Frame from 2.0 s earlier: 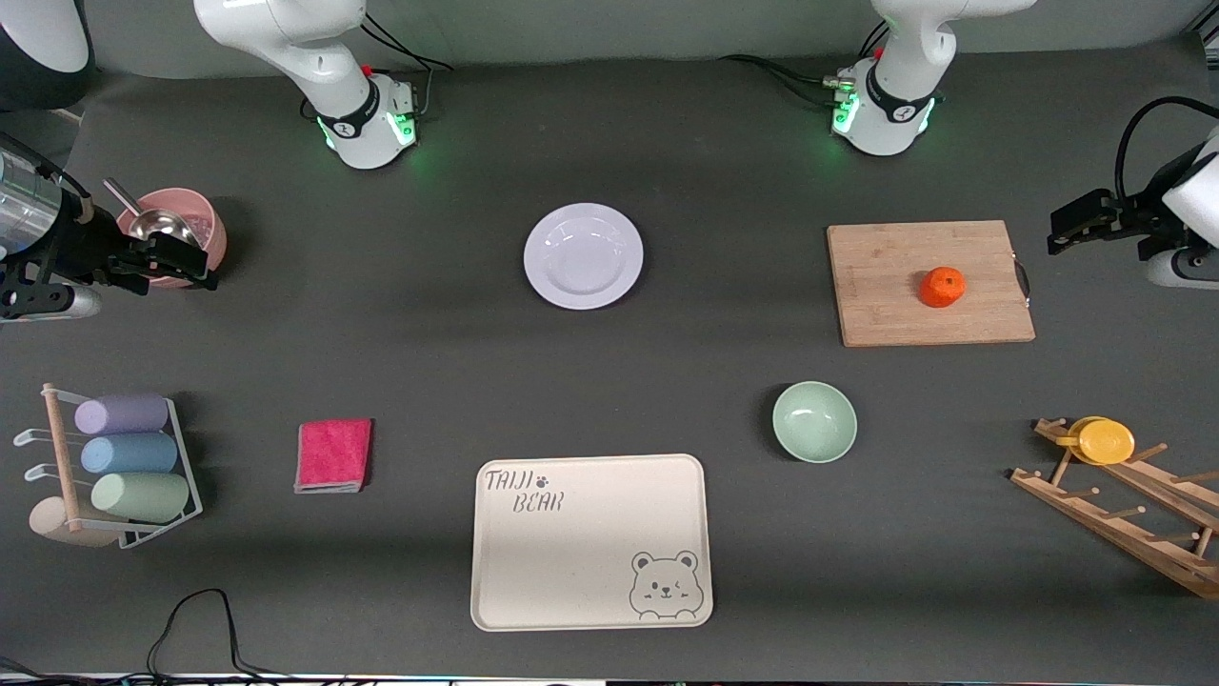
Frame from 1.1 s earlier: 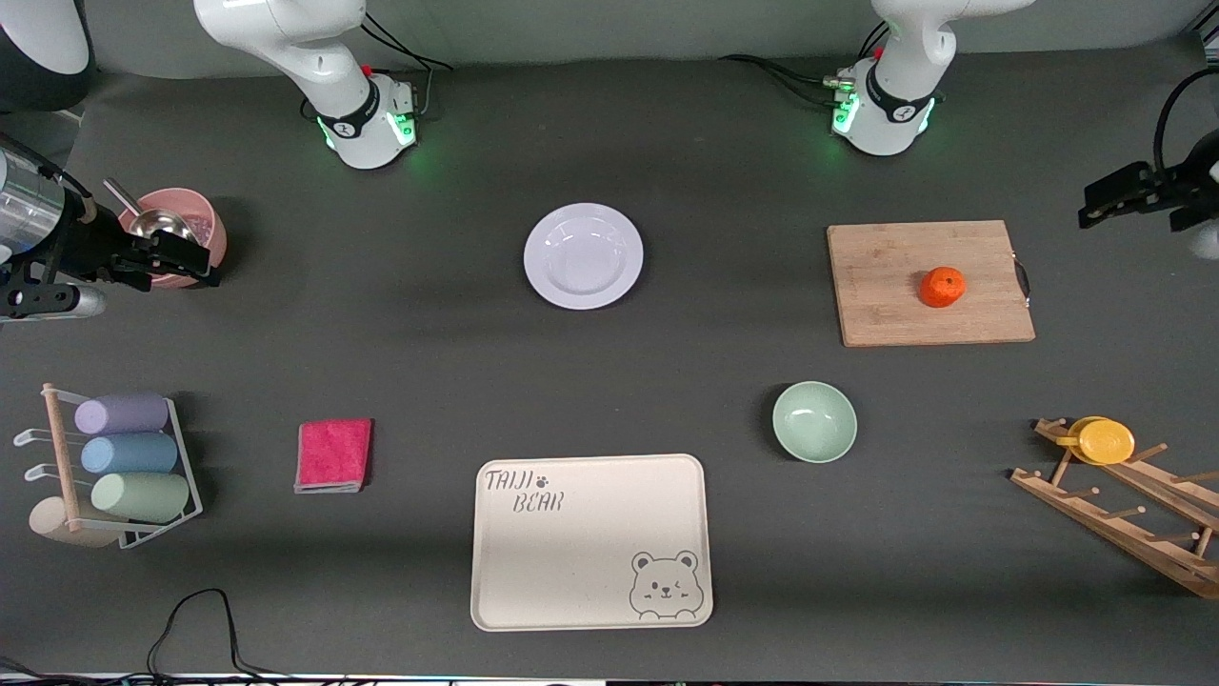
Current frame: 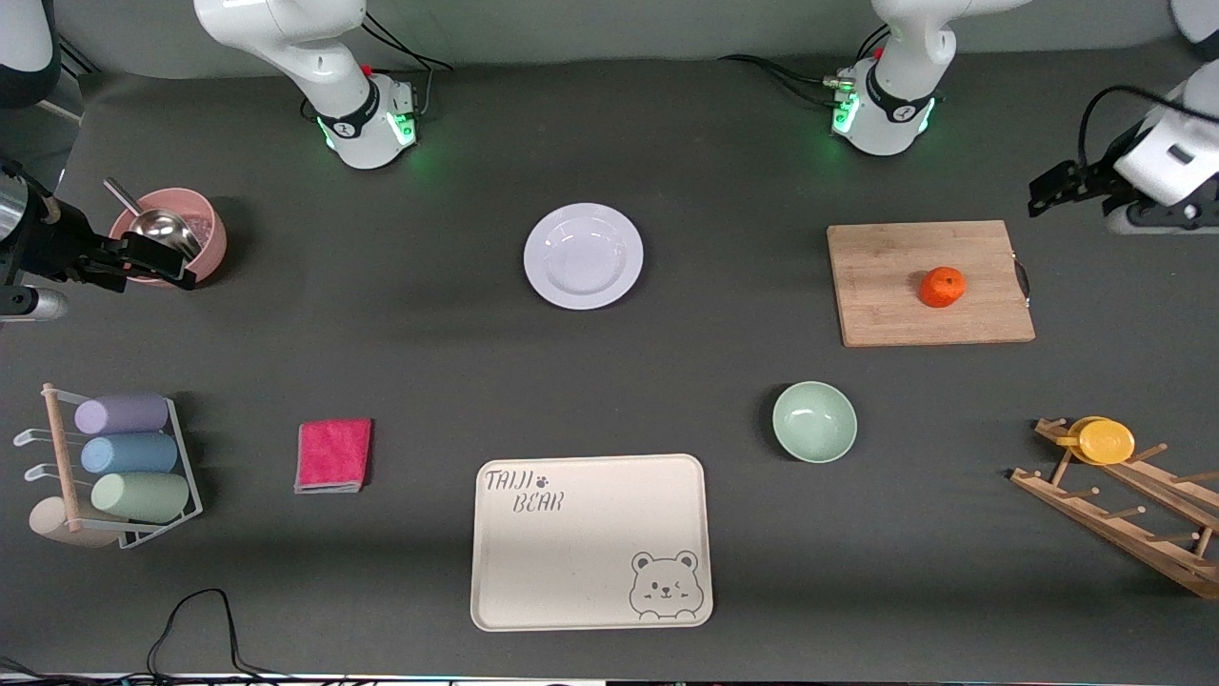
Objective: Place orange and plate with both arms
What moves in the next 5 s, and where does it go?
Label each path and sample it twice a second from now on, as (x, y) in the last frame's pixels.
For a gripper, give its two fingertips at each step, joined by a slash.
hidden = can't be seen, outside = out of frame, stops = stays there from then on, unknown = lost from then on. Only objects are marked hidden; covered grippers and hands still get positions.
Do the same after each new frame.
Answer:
orange: (943, 286) (943, 286) (943, 286) (943, 286) (943, 286) (963, 287) (1038, 264) (967, 248) (743, 237) (623, 247) (593, 260)
robot's left gripper: (1035, 209)/(1105, 208) (982, 262)/(1042, 263) (942, 279)/(995, 280) (928, 289)/(978, 290) (924, 288)/(968, 289) (936, 293)/(971, 293) (1025, 260)/(1071, 260) (944, 254)/(992, 251) (718, 233)/(762, 225) (594, 248)/(633, 240) (572, 264)/(606, 256)
robot's right gripper: (128, 286)/(192, 284) (128, 292)/(193, 291) (117, 312)/(189, 309) (183, 340)/(249, 335) (260, 351)/(308, 353) (255, 356)/(299, 362) (253, 330)/(296, 336) (306, 306)/(335, 310) (357, 312)/(366, 308) (377, 303)/(377, 293) (399, 298)/(399, 282)

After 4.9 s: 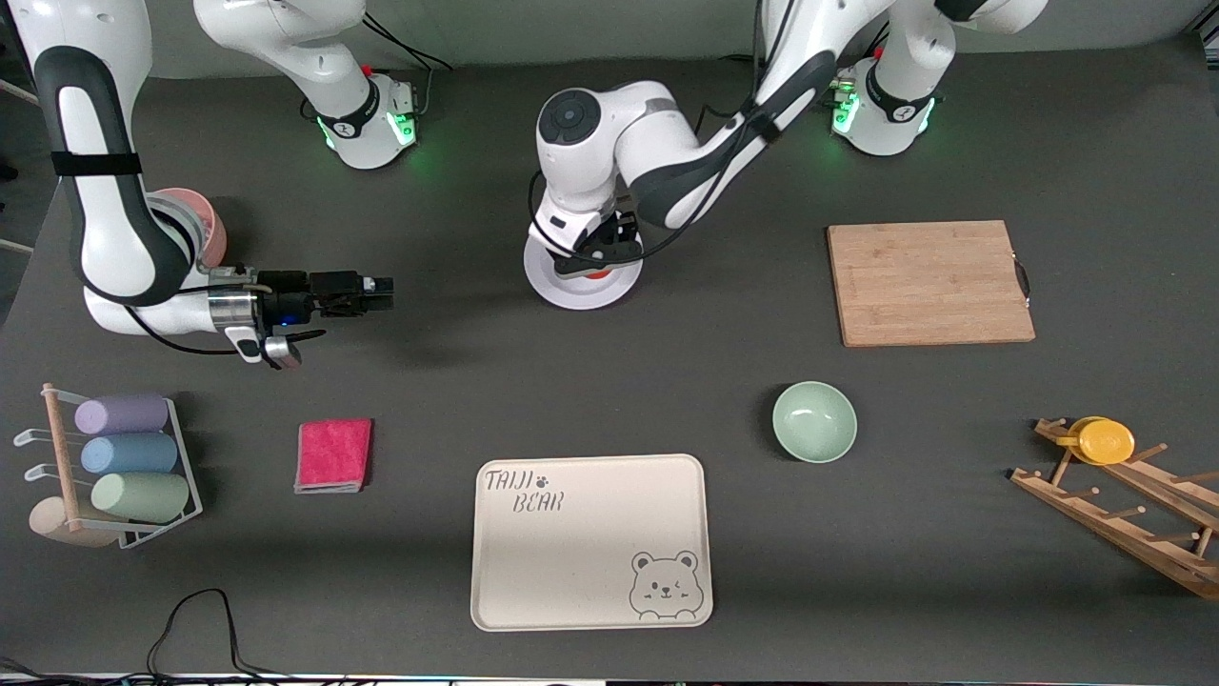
robot's left gripper: (575, 262)/(611, 254) (566, 263)/(599, 256) (566, 264)/(597, 256) (559, 265)/(603, 254) (555, 243)/(606, 230) (679, 263)/(742, 241) (866, 321)/(936, 297) (1031, 319)/(1107, 306) (1045, 300)/(1124, 291) stops
robot's right gripper: (394, 301)/(395, 286) (419, 297)/(416, 277) (425, 292)/(422, 272) (426, 294)/(422, 274) (432, 293)/(428, 273) (446, 292)/(443, 273) (461, 295)/(459, 276) (473, 298)/(473, 280) (499, 283)/(501, 263) (510, 271)/(512, 247) (520, 265)/(522, 239)

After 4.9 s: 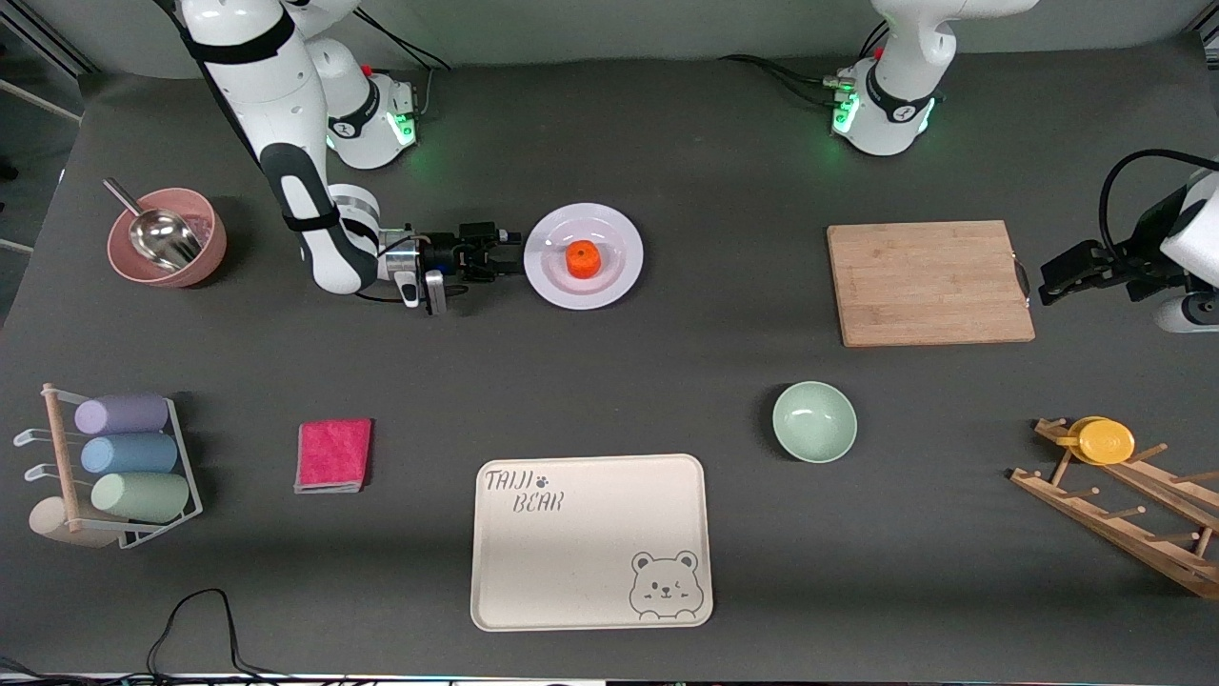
orange: (583, 259) (584, 258) (585, 257) (587, 255) (593, 242) (600, 239) (600, 270) (592, 329) (590, 405) (597, 493) (608, 524)
pale lavender plate: (583, 255) (584, 254) (585, 253) (587, 251) (588, 250) (589, 255) (588, 287) (578, 346) (574, 421) (581, 508) (591, 540)
robot's right gripper: (520, 265)/(522, 239) (524, 266)/(528, 238) (536, 263)/(540, 237) (545, 255)/(546, 247) (545, 254)/(545, 253) (545, 257)/(545, 256) (550, 274)/(550, 273) (540, 328)/(539, 328) (511, 423)/(511, 423) (528, 496)/(528, 496) (542, 525)/(543, 525)

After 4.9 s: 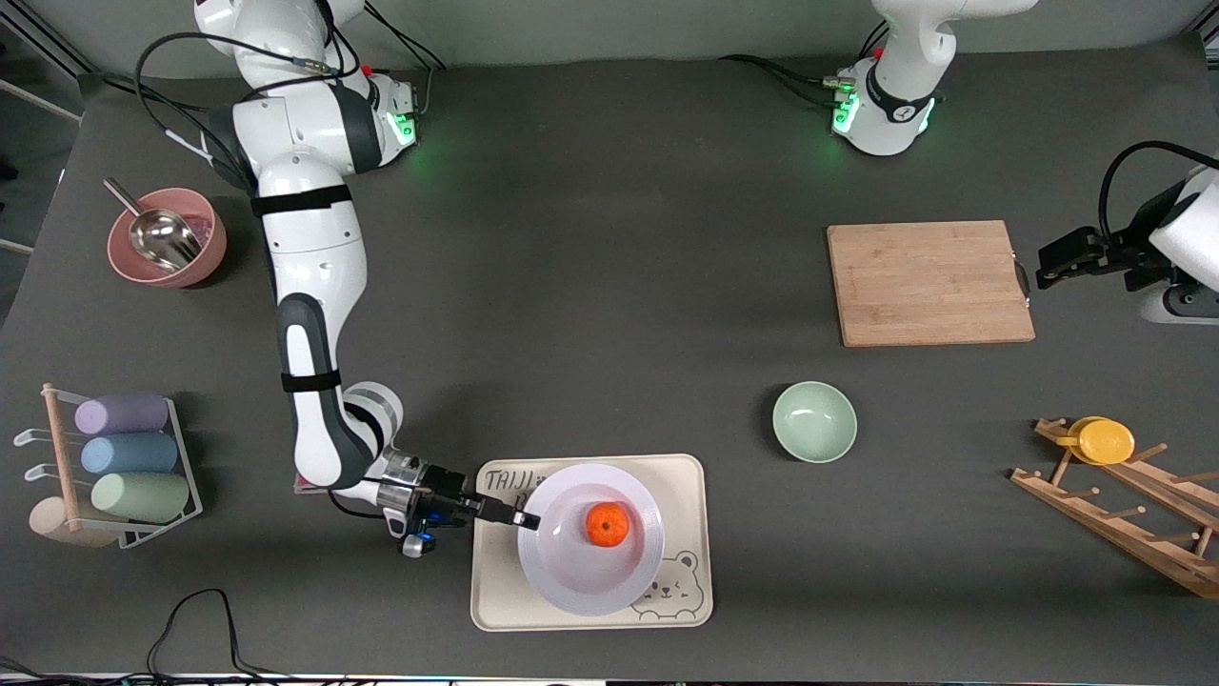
robot's right gripper: (540, 524)/(540, 524) (544, 528)/(544, 528) (544, 528)/(545, 528) (537, 529)/(538, 529) (522, 537)/(523, 537) (487, 534)/(497, 537) (433, 516)/(454, 518) (393, 482)/(422, 480) (324, 422)/(369, 417) (259, 361)/(316, 359) (175, 306)/(238, 307)

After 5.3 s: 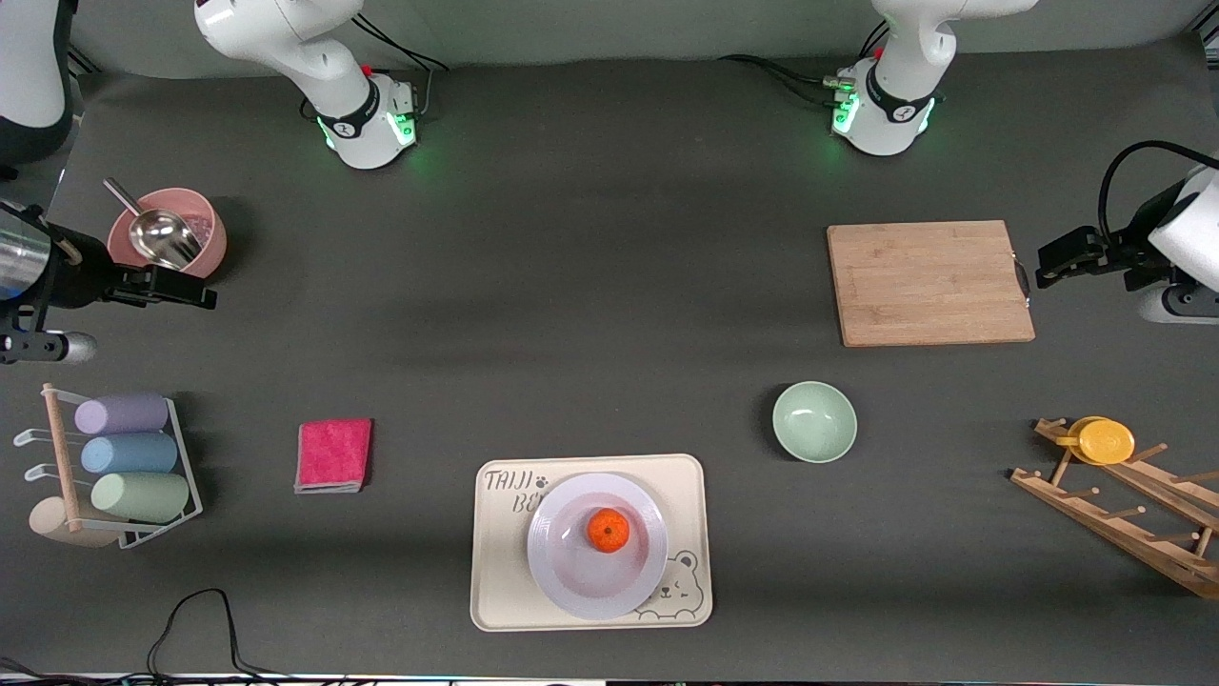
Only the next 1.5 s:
robot's right gripper: (148, 299)/(212, 301) (141, 288)/(210, 287) (155, 287)/(222, 286) (147, 252)/(212, 251)

